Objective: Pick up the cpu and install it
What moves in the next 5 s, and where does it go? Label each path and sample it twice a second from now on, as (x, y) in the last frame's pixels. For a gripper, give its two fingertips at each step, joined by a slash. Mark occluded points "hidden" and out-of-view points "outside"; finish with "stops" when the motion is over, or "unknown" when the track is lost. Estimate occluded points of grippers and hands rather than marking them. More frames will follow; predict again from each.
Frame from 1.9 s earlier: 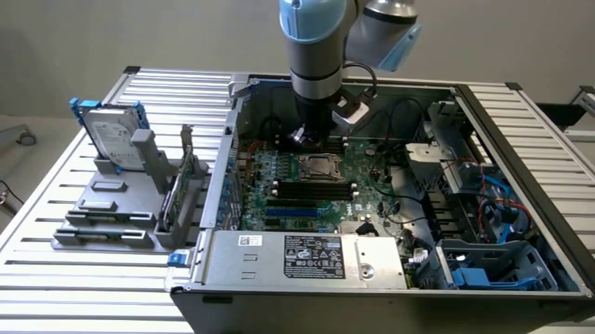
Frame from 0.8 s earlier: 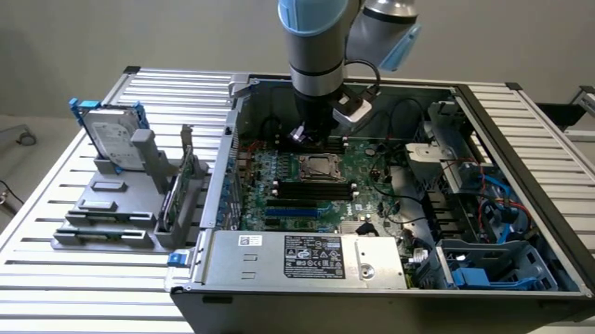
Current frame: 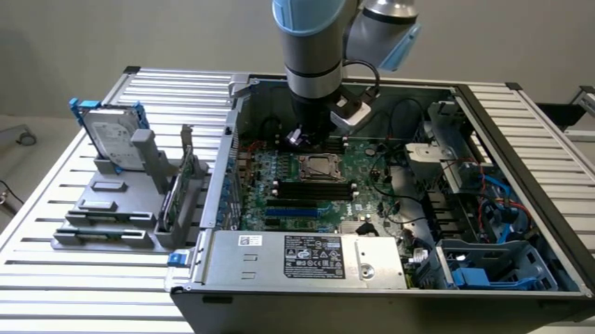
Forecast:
gripper: (319, 149)/(320, 149) (318, 151)/(318, 151) (316, 153)/(316, 152) (314, 154)/(315, 154) (313, 156)/(313, 155) (311, 158)/(311, 158) (309, 160)/(309, 160) (308, 161)/(308, 161) stops

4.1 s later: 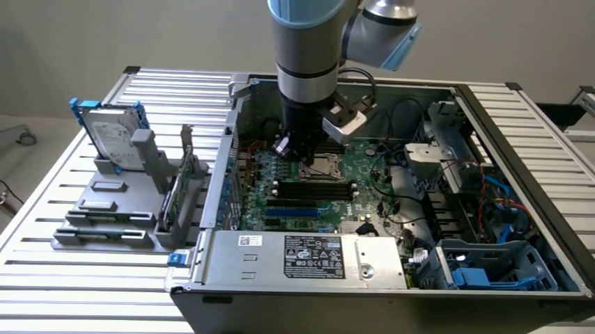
gripper: (307, 163)/(308, 162) (307, 164)/(307, 164) (305, 165)/(305, 164) (304, 166)/(304, 166) (304, 168)/(304, 168) (303, 169)/(303, 169) (301, 170)/(301, 170) stops

